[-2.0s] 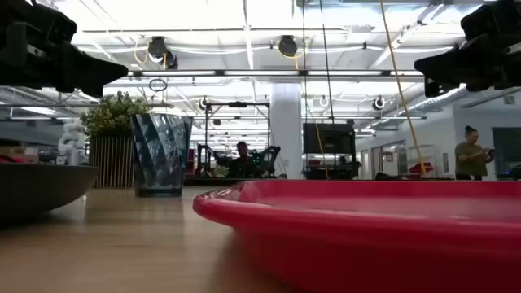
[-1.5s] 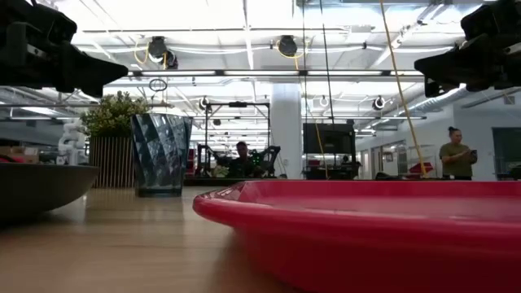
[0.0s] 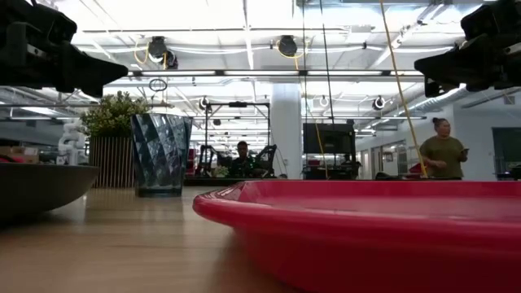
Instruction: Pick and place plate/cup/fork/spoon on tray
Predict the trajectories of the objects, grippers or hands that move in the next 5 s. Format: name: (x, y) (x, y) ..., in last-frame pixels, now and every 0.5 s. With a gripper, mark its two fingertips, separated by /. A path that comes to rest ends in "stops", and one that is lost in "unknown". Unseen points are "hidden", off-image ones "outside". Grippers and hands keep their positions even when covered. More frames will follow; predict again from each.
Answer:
robot's left gripper: (128, 72)/(126, 71) (128, 72)/(126, 71) (128, 72)/(126, 71) (128, 72)/(126, 71) (128, 62)/(127, 61) (129, 60)/(128, 59) (124, 26)/(122, 24) outside outside outside (191, 11)/(191, 9)
robot's right gripper: (423, 73)/(423, 73) (423, 73)/(423, 73) (423, 73)/(423, 73) (423, 72)/(423, 72) (423, 73)/(423, 73) (423, 73)/(423, 73) (423, 73)/(423, 73) (421, 73)/(421, 73) (420, 73)/(420, 73) (420, 73)/(420, 73) (426, 51)/(426, 51)

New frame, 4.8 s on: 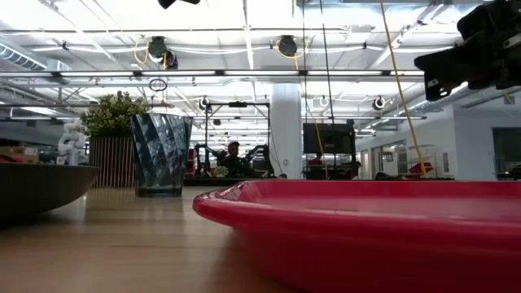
blue faceted cup: (160, 154) (160, 154) (160, 154) (160, 154) (160, 154) (160, 154) (163, 153) (215, 78) (265, 31) (291, 90) (282, 137)
robot's left gripper: (197, 3)/(196, 1) (191, 9)/(190, 7) (184, 22)/(183, 21) (169, 56)/(168, 55) (170, 103)/(163, 100) (165, 120)/(159, 120) (163, 122)/(162, 122) (206, 42)/(205, 42) outside (271, 57)/(270, 57) (264, 99)/(262, 99)
robot's right gripper: (424, 67)/(424, 67) outside outside (374, 50)/(374, 50) (370, 62)/(370, 62) (372, 60)/(372, 60) (373, 55)/(373, 55) (372, 53)/(372, 53) (376, 57)/(376, 57) stops

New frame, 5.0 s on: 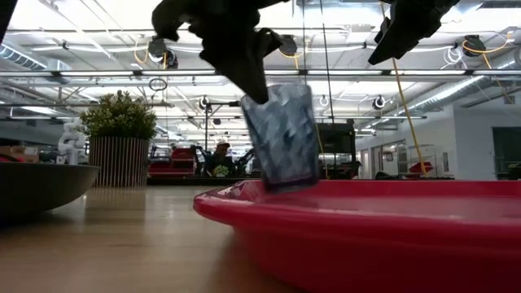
dark deep plate: (20, 190) (20, 190) (20, 190) (20, 190) (20, 190) (20, 190) (20, 190) (20, 190) (22, 190) (28, 190) (34, 190)
robot's left gripper: (264, 99)/(262, 99) (267, 102)/(261, 104) (274, 98)/(267, 99) (268, 71)/(262, 72) (236, 13)/(232, 7) outside (40, 11)/outside outside outside outside outside
robot's right gripper: (375, 57)/(375, 57) (375, 57)/(375, 57) (375, 57)/(375, 57) (371, 52)/(371, 52) (391, 58)/(391, 58) outside outside outside outside outside outside

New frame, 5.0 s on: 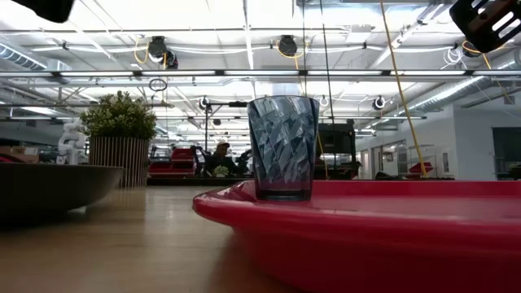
dark deep plate: (34, 190) (52, 169) (75, 106) (94, 83) (107, 68) (112, 67) (119, 64) (119, 52) (133, 24) (210, 2) (328, 4)
robot's right gripper: outside outside outside outside outside outside (274, 0)/(272, 1) outside outside outside outside

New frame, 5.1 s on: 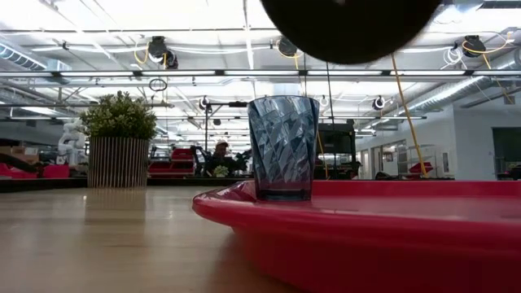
dark deep plate: (352, 4) (431, 45) (460, 90) (458, 101) (455, 115) (451, 142) (446, 168) (444, 184) stops
robot's left gripper: outside outside outside outside outside outside outside outside outside (205, 15)/(210, 17) (173, 62)/(177, 63)
robot's right gripper: outside outside outside outside outside outside outside outside (426, 22)/(418, 26) (389, 56)/(385, 54) (375, 65)/(372, 62)

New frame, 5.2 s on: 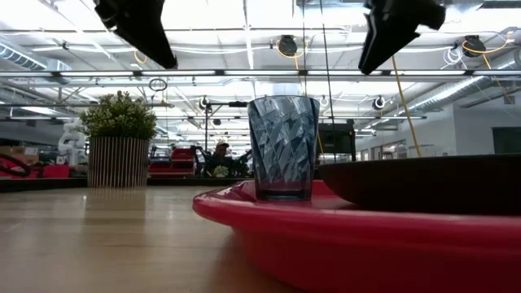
dark deep plate: (444, 184) (444, 184) (444, 184) (444, 184) (444, 184) (444, 184) (444, 184) (444, 184) (444, 184) (452, 187) (454, 188)
red tray: (383, 231) (383, 231) (383, 231) (383, 231) (383, 231) (383, 231) (383, 231) (383, 231) (383, 231) (357, 242) (350, 244)
robot's left gripper: (173, 67)/(176, 68) (177, 82)/(179, 83) (191, 79)/(194, 79) (196, 79)/(199, 79) (197, 80)/(200, 79) (202, 77)/(205, 76) (202, 77)/(205, 76) (202, 77)/(205, 76) (202, 77)/(205, 76) (202, 76)/(205, 76) (208, 71)/(211, 70)
robot's right gripper: (368, 72)/(365, 68) (360, 90)/(358, 86) (362, 128)/(359, 126) (394, 155)/(393, 152) (397, 171)/(396, 169) (394, 180)/(391, 175) (395, 186)/(393, 182) (394, 186)/(394, 186) (398, 181)/(398, 181) (425, 153)/(425, 153) (424, 145)/(424, 145)

